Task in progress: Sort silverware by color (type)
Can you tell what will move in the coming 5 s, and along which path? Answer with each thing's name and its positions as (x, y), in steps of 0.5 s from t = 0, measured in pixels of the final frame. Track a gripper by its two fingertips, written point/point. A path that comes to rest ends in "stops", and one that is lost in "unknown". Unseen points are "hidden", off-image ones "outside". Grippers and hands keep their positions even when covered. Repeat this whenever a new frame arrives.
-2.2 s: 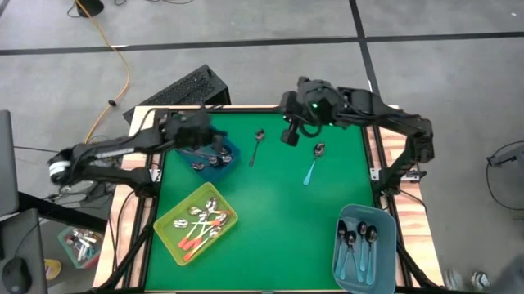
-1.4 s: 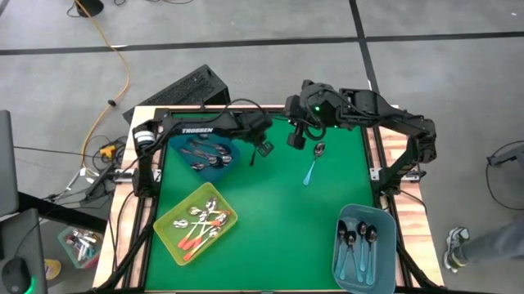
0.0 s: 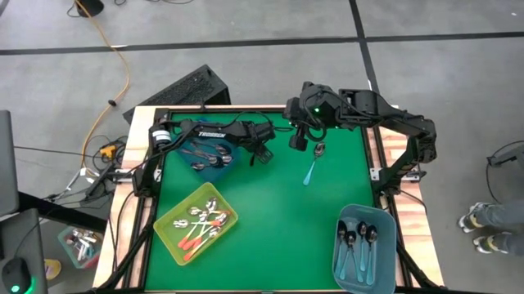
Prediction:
small gray metal spoon: (256, 146) (258, 149) (263, 144) (267, 136) (236, 170) (218, 206) (219, 224) (227, 228) stops
robot's left gripper: (254, 146)/(259, 150) (257, 150)/(257, 150) (266, 145)/(266, 145) (269, 133)/(269, 133) (234, 174)/(234, 174) (217, 206)/(217, 206) (215, 221)/(215, 221) (223, 226)/(223, 226) (224, 227)/(224, 227) stops
robot's right gripper: (284, 117)/(284, 117) (283, 119)/(283, 119) (289, 113)/(289, 112) (319, 97)/(319, 97) (300, 146)/(300, 143) (242, 195)/(238, 175) (246, 224)/(237, 204) (254, 235)/(243, 216) (248, 241)/(236, 223) (240, 239)/(232, 226) (237, 233)/(236, 232)

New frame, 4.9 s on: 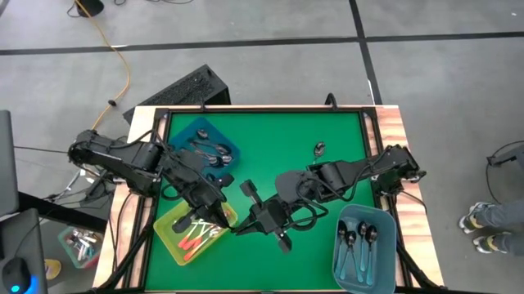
small gray metal spoon: (230, 227) (228, 225) (230, 211) (225, 178) (216, 150) (209, 143) (206, 143) (208, 143) (209, 145) stops
robot's left gripper: (226, 225)/(226, 225) (224, 216)/(218, 225) (199, 173)/(196, 184) (200, 191)/(199, 194) (202, 193)/(202, 193) (197, 187)/(197, 187) stops
robot's right gripper: (236, 233)/(236, 232) (236, 233)/(236, 232) (238, 222)/(238, 222) (226, 189)/(226, 188) (224, 143)/(224, 142) (210, 143)/(210, 142) (207, 143)/(207, 143) (209, 143)/(210, 143) (210, 146)/(211, 144) (212, 140)/(213, 138) (272, 121)/(274, 118)

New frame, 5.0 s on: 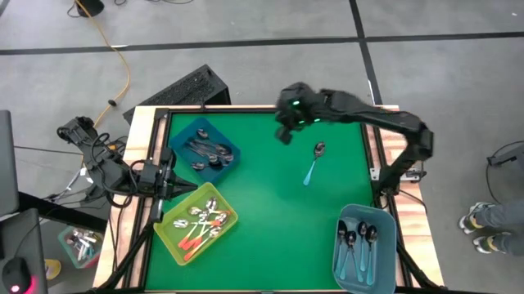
spoon with light blue handle: (314, 163) (314, 163) (314, 163) (314, 163) (315, 163) (316, 164) (315, 164) (311, 162) (308, 158) (312, 162) (329, 201)
robot's left gripper: (197, 187)/(197, 187) (206, 190)/(206, 191) (211, 184)/(212, 190) (212, 178)/(214, 184) (212, 178)/(214, 184) (212, 179)/(214, 185) (212, 179)/(213, 186) (212, 179)/(213, 185) (211, 179)/(213, 185) (211, 177)/(213, 183) (211, 173)/(213, 179)
robot's right gripper: (272, 121)/(274, 118) (315, 147)/(319, 142) (311, 163)/(320, 159) (311, 157)/(321, 155) (311, 162)/(320, 161) (312, 165)/(318, 164) (314, 165)/(315, 165) (308, 161)/(308, 161) (305, 155)/(305, 155) (308, 158)/(308, 158) (322, 200)/(322, 200)

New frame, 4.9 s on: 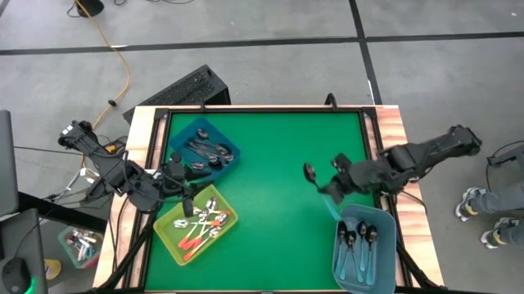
spoon with light blue handle: (322, 191) (357, 240) (363, 251) stops
robot's left gripper: (211, 174)/(213, 180) (211, 172)/(213, 178) (211, 172)/(213, 178) (212, 169)/(214, 175) (212, 167)/(214, 173) (212, 167)/(214, 173) (213, 165)/(215, 171) (216, 174)/(217, 179) (196, 208)/(192, 214) (132, 178)/(124, 185) (134, 180)/(127, 186)
robot's right gripper: (318, 190)/(318, 190) (348, 239)/(348, 239) (362, 243)/(362, 243) (359, 247)/(359, 247) (357, 248)/(358, 248) (356, 247)/(357, 246) (353, 248)/(360, 244) (342, 224)/(348, 220) (336, 172)/(334, 163) (338, 147)/(335, 138) (350, 144)/(346, 136)

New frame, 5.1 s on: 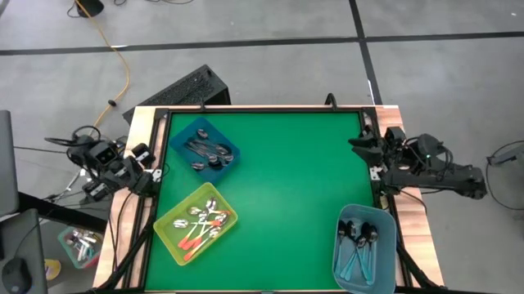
robot's left gripper: (137, 181)/(130, 186) (154, 193)/(148, 198) (170, 199)/(164, 204) (176, 207)/(171, 212) (192, 200)/(189, 206) (199, 195)/(197, 201) (190, 215)/(185, 220) (192, 212)/(188, 217) (194, 209)/(190, 214) stops
robot's right gripper: (351, 147)/(347, 139) (339, 159)/(337, 152) (334, 160)/(332, 153) (329, 165)/(328, 158) stops

